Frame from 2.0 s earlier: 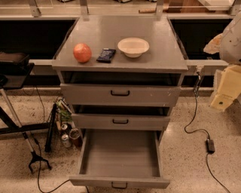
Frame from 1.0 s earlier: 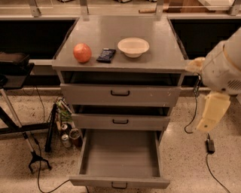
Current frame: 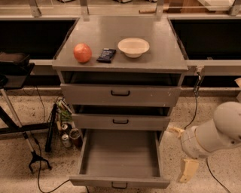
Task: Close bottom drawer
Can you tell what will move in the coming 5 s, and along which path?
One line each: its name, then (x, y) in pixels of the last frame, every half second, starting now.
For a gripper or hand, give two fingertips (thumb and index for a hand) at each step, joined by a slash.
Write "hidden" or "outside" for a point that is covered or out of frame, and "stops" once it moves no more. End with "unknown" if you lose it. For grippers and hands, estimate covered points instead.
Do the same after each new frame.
robot gripper with tan fingers: (169, 129)/(182, 182) (168, 139)/(183, 187) (166, 149)/(183, 191) (157, 164)/(171, 191) (150, 181)/(163, 191) (147, 190)/(157, 191) (144, 191)/(151, 191) (142, 191)/(146, 191) (142, 191)/(144, 191) (141, 191)/(143, 191) (141, 188)/(143, 191)

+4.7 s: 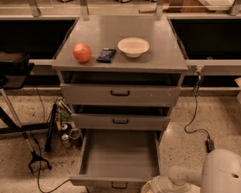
gray drawer with black handle: (120, 158) (120, 157) (120, 154) (120, 151) (120, 147) (120, 146) stops
robot gripper with tan fingers: (141, 191)/(143, 191) (141, 187)/(144, 191) (140, 180)/(143, 191) (137, 173)/(141, 191) (131, 167)/(134, 191) (129, 164)/(130, 191) (130, 167)/(130, 188) (134, 172)/(133, 181) (138, 173)/(138, 175) (140, 171)/(140, 173) (141, 170)/(142, 172)

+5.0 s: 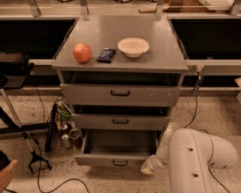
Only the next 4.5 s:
gray drawer with black handle: (120, 144) (120, 143) (120, 142) (120, 139) (120, 136) (120, 136) (120, 135) stops
robot gripper with tan fingers: (141, 170)/(142, 172) (139, 166)/(140, 168) (139, 160)/(138, 171) (140, 153)/(138, 175) (140, 146)/(137, 172) (139, 144)/(135, 170) (139, 142)/(134, 168) (139, 141)/(134, 166) (141, 141)/(135, 166) (142, 142)/(136, 167)
human hand: (0, 170)/(17, 161) (1, 165)/(20, 155) (1, 162)/(22, 151) (1, 159)/(22, 148) (0, 158)/(19, 147) (2, 159)/(23, 148) (3, 159)/(26, 149) (4, 164)/(26, 154) (2, 175)/(21, 166) (0, 183)/(18, 174)

